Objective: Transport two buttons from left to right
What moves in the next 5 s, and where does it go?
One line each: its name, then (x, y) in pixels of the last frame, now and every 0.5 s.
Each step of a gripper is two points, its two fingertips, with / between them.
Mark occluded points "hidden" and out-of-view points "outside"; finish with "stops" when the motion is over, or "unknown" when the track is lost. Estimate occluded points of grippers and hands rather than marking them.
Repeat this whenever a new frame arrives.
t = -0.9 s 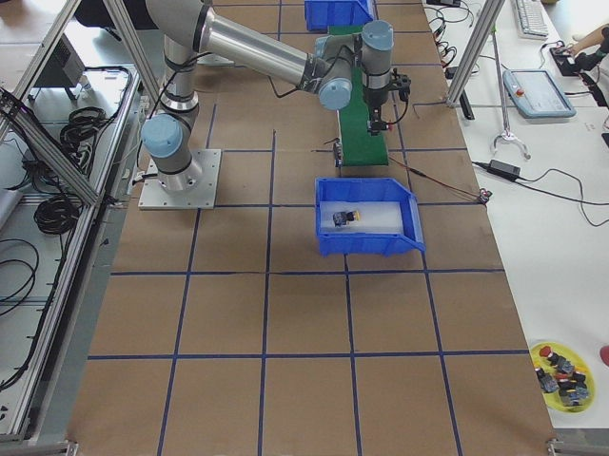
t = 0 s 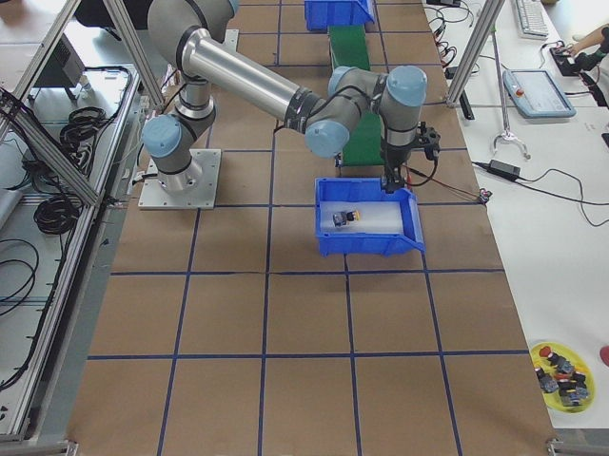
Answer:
red-capped push button: (394, 183) (390, 195) (385, 207) (382, 217) stops
robot's right gripper: (389, 200)/(391, 211) (389, 211)/(392, 222) (381, 212)/(383, 223) (377, 214)/(378, 225) (376, 207)/(380, 228) (385, 191)/(390, 215) (386, 142)/(390, 165) (357, 88)/(356, 109) (339, 70)/(339, 89) (333, 61)/(334, 79) (332, 59)/(334, 77)

